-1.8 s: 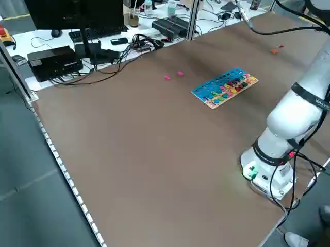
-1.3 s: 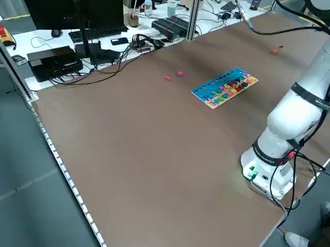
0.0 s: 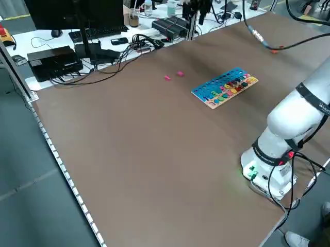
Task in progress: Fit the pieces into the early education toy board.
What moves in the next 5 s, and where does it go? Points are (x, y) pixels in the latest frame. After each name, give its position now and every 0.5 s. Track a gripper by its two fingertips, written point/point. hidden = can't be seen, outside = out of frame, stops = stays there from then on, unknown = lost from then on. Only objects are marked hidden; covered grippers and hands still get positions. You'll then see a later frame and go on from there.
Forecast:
blue wooden puzzle board: (225, 87) (225, 87) (225, 87) (225, 87) (225, 87) (225, 87) (226, 86) (230, 83) (234, 80) (239, 77) (246, 74)
left gripper: (186, 23)/(201, 25) (192, 46)/(199, 48) (195, 68)/(197, 69) (194, 85)/(196, 85) (194, 95)/(197, 95) (196, 100)/(198, 99) (199, 101)/(201, 100) (204, 96)/(206, 96) (209, 92)/(211, 92) (216, 89)/(218, 88) (224, 85)/(226, 85)
right gripper: outside outside outside outside outside outside (269, 41)/(276, 42) (270, 45)/(276, 46) (270, 49)/(277, 49) (271, 51)/(277, 51) (272, 52)/(277, 51)

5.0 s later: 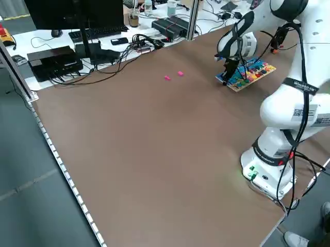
blue wooden puzzle board: (246, 74) (250, 72) (253, 70) stops
left gripper: (224, 85)/(226, 85) (229, 84)/(231, 83) (234, 82)/(236, 81) (220, 73)/(223, 73) (202, 63)/(205, 62) (184, 53)/(188, 52) (176, 59)/(180, 57) (172, 67)/(177, 65) (176, 70)/(181, 68) (177, 73)/(183, 71) (178, 75)/(183, 73)

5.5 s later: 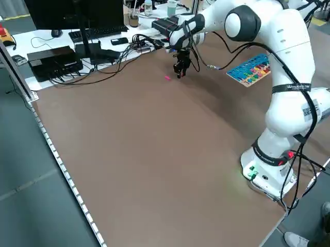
chunky pink piece: (181, 74) (181, 74) (181, 74) (183, 73) (193, 67) (203, 61) (217, 61) (233, 63) (248, 65) (252, 70) (254, 78)
left gripper: (179, 78)/(184, 76) (179, 77)/(184, 75) (179, 77)/(183, 74) (181, 75)/(185, 72) (191, 69)/(195, 67) (202, 63)/(206, 61) (216, 63)/(220, 61) (232, 65)/(235, 62) (247, 66)/(250, 63) (251, 72)/(255, 69) (253, 80)/(256, 76)

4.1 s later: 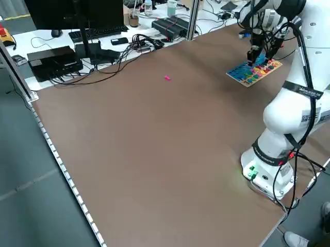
chunky pink piece: (251, 65) (253, 72) (255, 79) (254, 82) (251, 82) (249, 82) stops
left gripper: (250, 66)/(253, 63) (252, 74)/(255, 71) (254, 81)/(257, 78) (253, 84)/(256, 81) (251, 84)/(253, 80) (248, 83)/(251, 80) stops

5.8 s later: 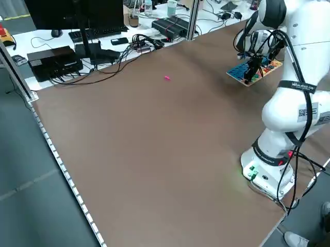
left gripper: (246, 84)/(250, 81) (245, 83)/(249, 80) (245, 82)/(249, 79) (244, 80)/(248, 78) (241, 76)/(245, 74) (231, 68)/(235, 66) (213, 60)/(217, 58) (199, 58)/(203, 56) (185, 57)/(189, 55) (175, 63)/(179, 60) (168, 74)/(173, 71)

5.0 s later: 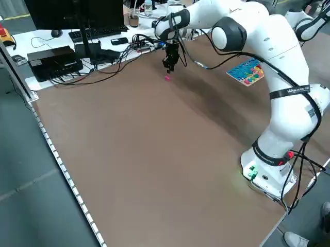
narrow pink piece: (167, 78) (167, 78) (167, 78) (167, 78) (167, 78) (168, 78) (172, 75) (179, 72) (197, 71) (225, 73) (241, 74)
left gripper: (168, 74)/(173, 71) (167, 75)/(172, 73) (167, 76)/(171, 74) (167, 77)/(171, 75) (167, 79)/(171, 76) (167, 80)/(170, 77) (171, 77)/(175, 75) (178, 73)/(180, 71) (197, 73)/(199, 71) (224, 74)/(227, 72) (241, 75)/(243, 73)
right gripper: outside outside outside outside outside (287, 26)/(291, 26) outside outside outside outside (280, 47)/(285, 46)

